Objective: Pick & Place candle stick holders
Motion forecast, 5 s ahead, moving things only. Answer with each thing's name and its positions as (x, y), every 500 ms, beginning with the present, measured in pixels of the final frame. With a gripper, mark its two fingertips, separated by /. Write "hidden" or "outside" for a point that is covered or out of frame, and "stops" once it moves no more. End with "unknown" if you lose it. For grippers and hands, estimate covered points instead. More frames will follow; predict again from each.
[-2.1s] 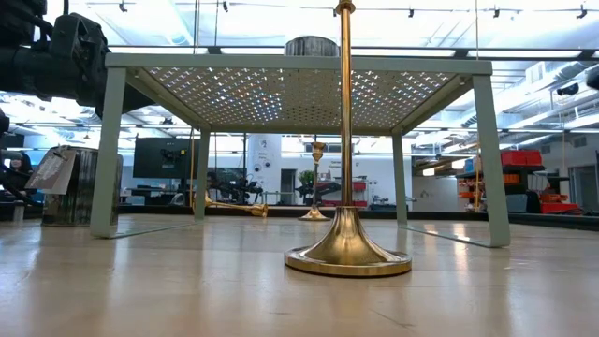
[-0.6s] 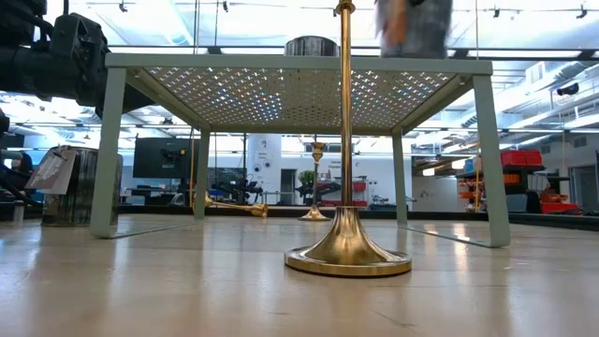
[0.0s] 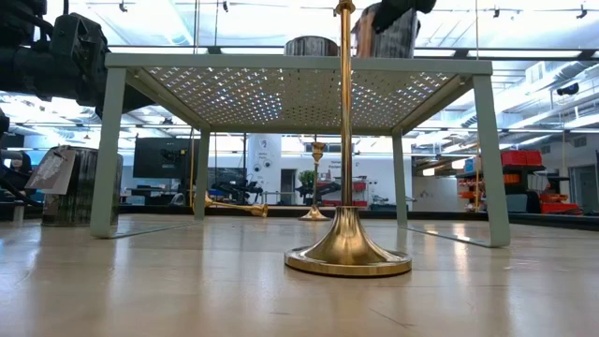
ribbed smoky glass candle holder: (387, 40) (387, 69) (384, 75) (383, 75) (383, 75) (383, 75) (380, 75) (371, 75) stops
robot's right gripper: (374, 23)/(374, 52) (374, 58)/(375, 81) (370, 61)/(372, 86) (371, 58)/(372, 88) (370, 55)/(369, 85) (368, 54)/(365, 83) (348, 68)/(363, 83) (355, 49)/(358, 76) (363, 62)/(367, 80) stops

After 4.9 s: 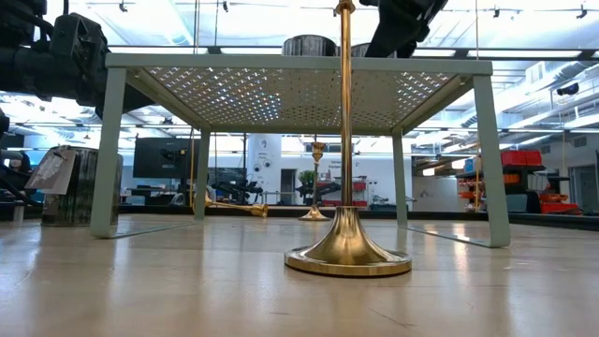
robot's right gripper: (366, 59)/(368, 76) (366, 59)/(369, 76) (366, 57)/(369, 76) (362, 53)/(365, 74) (357, 44)/(360, 69) (360, 47)/(362, 72) (366, 23)/(367, 53) (369, 20)/(383, 38) (378, 56)/(396, 57) (372, 70)/(388, 72) (369, 90)/(385, 90)

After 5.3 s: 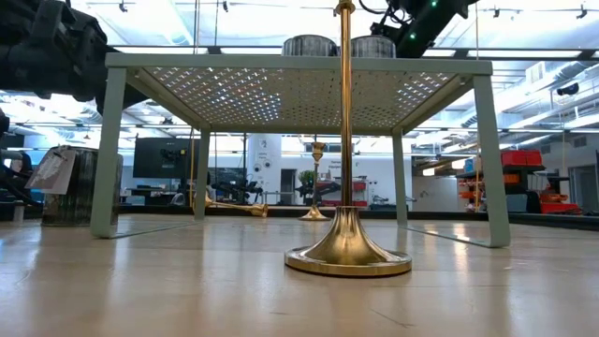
robot's left gripper: (165, 91)/(157, 71) (165, 63)/(160, 42) (142, 32)/(136, 8) (129, 81)/(119, 63) (104, 119)/(95, 111) (105, 131)/(102, 127) (115, 129)/(115, 119) (101, 133)/(103, 123) (79, 160)/(82, 145) (85, 160)/(93, 146) (89, 168)/(100, 155)

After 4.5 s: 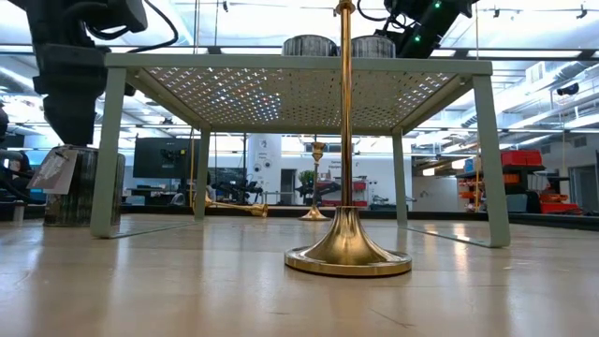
robot's left gripper: (85, 160)/(93, 146) (89, 168)/(100, 155) (93, 172)/(102, 160) (96, 173)/(104, 160) (96, 164)/(103, 160) (98, 164)/(104, 157) (99, 162)/(105, 152) (102, 153)/(111, 138) (97, 159)/(106, 147) (100, 167)/(107, 153) (101, 164)/(102, 149)

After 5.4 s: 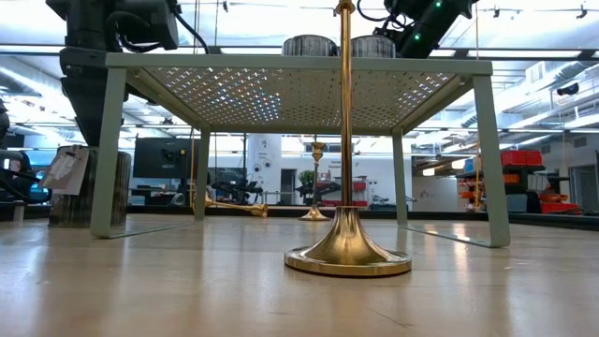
robot's left gripper: (104, 164)/(103, 149) (100, 162)/(95, 134) (111, 162)/(114, 138) (113, 160)/(109, 136) (113, 159)/(103, 138) (116, 157)/(104, 139) (105, 172)/(88, 158) (99, 177)/(78, 165) (106, 177)/(88, 161) (108, 175)/(88, 164) (101, 195)/(78, 196)
robot's right gripper: (372, 94)/(388, 98) (372, 94)/(388, 98) (373, 95)/(389, 98) (373, 95)/(389, 99) (373, 95)/(389, 99) (373, 95)/(389, 99) (375, 105)/(391, 108) stops

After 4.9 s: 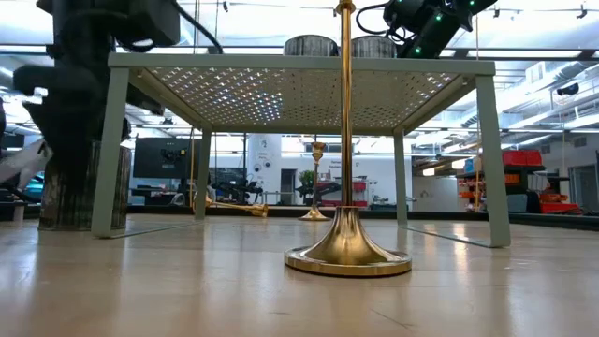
ribbed glass candle holder with paper tag: (85, 185) (90, 185) (100, 185) (100, 185) (65, 183) (42, 162) (49, 113) (116, 50) (184, 44) (228, 63) (241, 72)
robot's left gripper: (104, 188)/(83, 185) (98, 210)/(74, 217) (114, 211)/(93, 217) (108, 212)/(88, 216) (74, 201)/(49, 214) (53, 179)/(25, 189) (44, 136)/(25, 135) (120, 75)/(121, 56) (189, 82)/(191, 58) (227, 101)/(230, 77) (245, 106)/(250, 82)

